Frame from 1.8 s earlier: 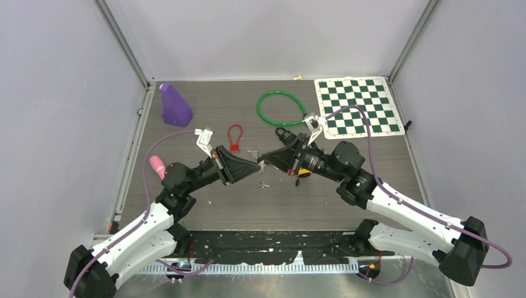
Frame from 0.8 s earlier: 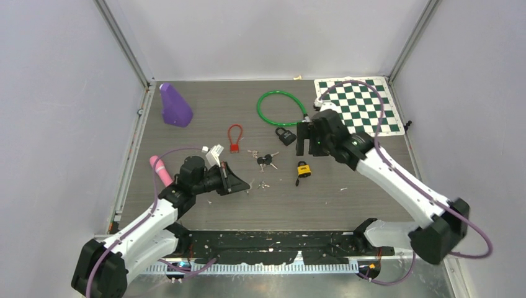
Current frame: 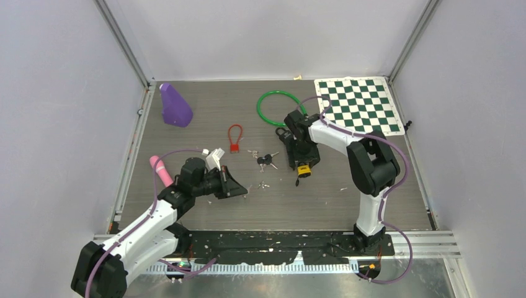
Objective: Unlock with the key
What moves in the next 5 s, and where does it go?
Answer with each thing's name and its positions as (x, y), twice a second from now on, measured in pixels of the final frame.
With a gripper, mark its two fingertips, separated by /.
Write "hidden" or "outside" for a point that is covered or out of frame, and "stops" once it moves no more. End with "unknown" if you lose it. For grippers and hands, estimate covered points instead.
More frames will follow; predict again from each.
yellow padlock: (303, 170) (300, 169) (297, 167) (294, 168) (290, 168) (290, 166) (289, 165) (287, 165) (283, 164) (278, 163) (274, 160)
small silver keys on a ring: (247, 192) (256, 190) (265, 188) (277, 186) (279, 179) (279, 179) (279, 179) (277, 180) (273, 179) (268, 177) (266, 175)
robot's left gripper: (246, 190)/(246, 190) (247, 190)/(247, 190) (259, 187)/(260, 187) (275, 184)/(275, 184) (277, 179)/(278, 179) (278, 178)/(278, 178) (279, 176)/(279, 176) (277, 175)/(278, 175) (274, 176)/(274, 176) (268, 171)/(269, 172) (265, 170)/(266, 170)
robot's right gripper: (295, 169)/(310, 167) (297, 171)/(308, 171) (294, 162)/(305, 166) (290, 161)/(299, 168) (286, 160)/(295, 168) (286, 158)/(294, 166) (284, 158)/(292, 166) (283, 158)/(291, 165) (279, 160)/(288, 166) (273, 155)/(282, 161) (270, 153)/(277, 159)

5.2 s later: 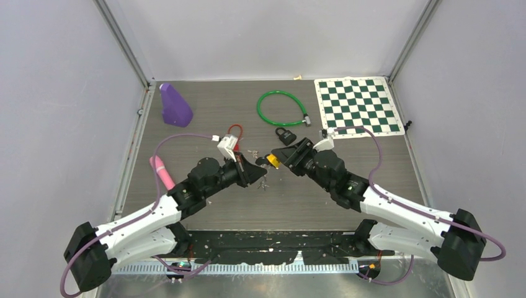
yellow padlock: (274, 160) (268, 157) (265, 159) (268, 167) (292, 188) (294, 186) (294, 175) stops
small silver keys on a ring: (265, 174) (261, 170) (258, 166) (256, 162) hidden hidden hidden hidden hidden hidden hidden
robot's left gripper: (264, 168)/(265, 168) (261, 166)/(261, 166) (256, 157)/(257, 157) (258, 157)/(258, 157) (221, 163)/(222, 163) (200, 162)/(200, 162) (199, 166)/(200, 166) (200, 166)/(201, 167) (201, 167)/(201, 167) (201, 167)/(202, 167) (209, 169)/(209, 169)
robot's right gripper: (272, 153)/(279, 158) (267, 154)/(274, 159) (258, 160)/(265, 162) (268, 165)/(275, 168) (287, 190)/(298, 191) (289, 188)/(300, 189) (287, 176)/(301, 176) (292, 159)/(307, 160) (287, 171)/(301, 173) (286, 174)/(299, 176) (286, 174)/(297, 177)

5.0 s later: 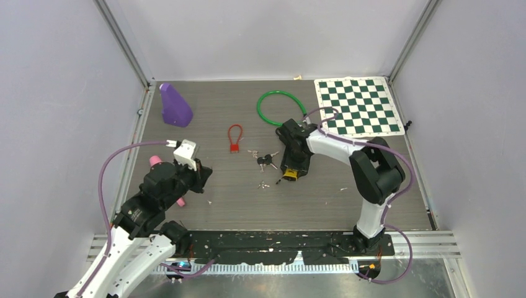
yellow padlock: (291, 173) (282, 153) (272, 155) (267, 157) (264, 157) (263, 156) (261, 156) (261, 156) (257, 155) (254, 155) (265, 160)
small silver keys on a ring: hidden (247, 179) (259, 177) (262, 174) (261, 172) (261, 171) (260, 169) (258, 169) (255, 167) (252, 165) (263, 169)
robot's left gripper: (211, 169)/(211, 169) (246, 174)/(246, 174) (262, 178)/(262, 178) (261, 173)/(261, 173) (260, 170)/(261, 170) (259, 169)/(260, 169) (257, 167)/(257, 167) (256, 166)/(257, 166) (253, 161)/(254, 161) (249, 159)/(250, 159) (245, 159)/(253, 158)
robot's right gripper: (286, 174)/(297, 177) (276, 150)/(286, 156) (264, 152)/(275, 158) (260, 153)/(272, 158) (257, 152)/(269, 156) (256, 153)/(268, 157) (255, 153)/(267, 156) (253, 153)/(265, 156) (249, 152)/(260, 156) (246, 151)/(257, 155) (260, 156)/(271, 161)

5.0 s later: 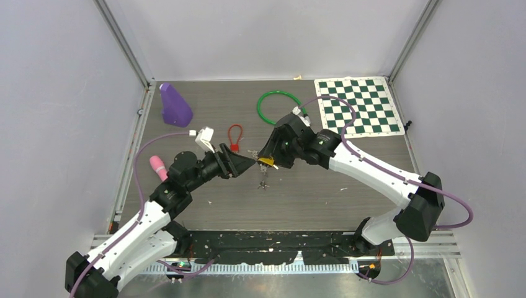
yellow padlock: (266, 161) (266, 162) (267, 163) (268, 162) (268, 162) (269, 162) (269, 162) (270, 161) (269, 163) (269, 167) (276, 168)
small silver keys on a ring: (264, 170) (263, 171) (263, 172) (264, 171) (264, 171) (264, 171) (265, 171) (266, 170) (265, 172) (264, 174) (274, 177)
robot's left gripper: (244, 159)/(253, 159) (248, 158)/(256, 158) (248, 170)/(257, 172) (254, 172)/(259, 173) (259, 169)/(263, 170) (257, 168)/(260, 169) (261, 170)/(263, 171) (264, 169)/(265, 169) (263, 169)/(263, 170) (262, 174)/(265, 177) (246, 162)/(264, 179)
robot's right gripper: (261, 156)/(272, 162) (260, 159)/(271, 164) (262, 159)/(273, 164) (262, 158)/(273, 165) (262, 157)/(273, 164) (263, 158)/(274, 165) (263, 158)/(274, 165) (264, 157)/(274, 164) (263, 158)/(273, 165) (263, 164)/(273, 171) (271, 164)/(282, 169)

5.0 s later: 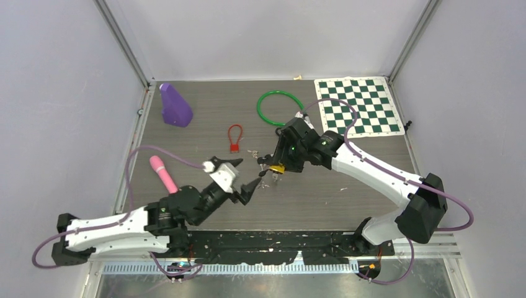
yellow padlock: (277, 168) (269, 179) (266, 184) hidden (265, 175) (261, 177) (246, 170) (244, 170) (246, 172) (252, 166) (275, 164)
small silver keys on a ring: (275, 177) (274, 187) hidden hidden (261, 170) (260, 171) (249, 174) (248, 177) hidden hidden hidden
robot's left gripper: (243, 159)/(261, 176) (237, 147)/(255, 155) (256, 162)/(268, 165) (256, 166)/(262, 167) (259, 164)/(260, 165) (254, 165)/(255, 165) (237, 158)/(239, 158) (237, 160)/(239, 160) (242, 163)/(243, 163) (243, 161)/(244, 161) (237, 168)/(246, 165)
robot's right gripper: (272, 165)/(283, 169) (266, 179)/(276, 173) (261, 183)/(269, 175) (262, 183)/(270, 173) (261, 182)/(268, 172) (259, 180)/(264, 172) (258, 182)/(273, 162) (242, 183)/(259, 161) (241, 176)/(255, 158) (247, 168)/(253, 161) (282, 166)/(287, 161)

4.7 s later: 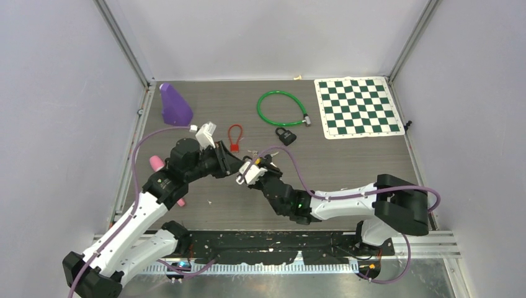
yellow padlock: (256, 162) (286, 165) hidden hidden hidden (345, 166) stops
black padlock: (286, 136) (286, 136) (286, 136) (286, 136) (286, 136) (286, 136) (286, 136) (286, 136) (286, 137) (287, 145) (291, 166)
robot's left gripper: (243, 164)/(246, 163) (220, 166)/(233, 164) (182, 164)/(202, 162) (171, 166)/(195, 164) (171, 166)/(196, 164) (171, 166)/(196, 165) (171, 166)/(196, 165) (170, 167)/(198, 165) stops
robot's right gripper: (258, 163)/(264, 157) (295, 172)/(299, 166) (331, 170)/(335, 164) (348, 169)/(355, 158) (323, 161)/(337, 153) (333, 160)/(342, 160) (337, 154)/(348, 156) (291, 141)/(304, 138) (278, 136)/(292, 130) (284, 148)/(295, 143) (288, 170)/(301, 165)

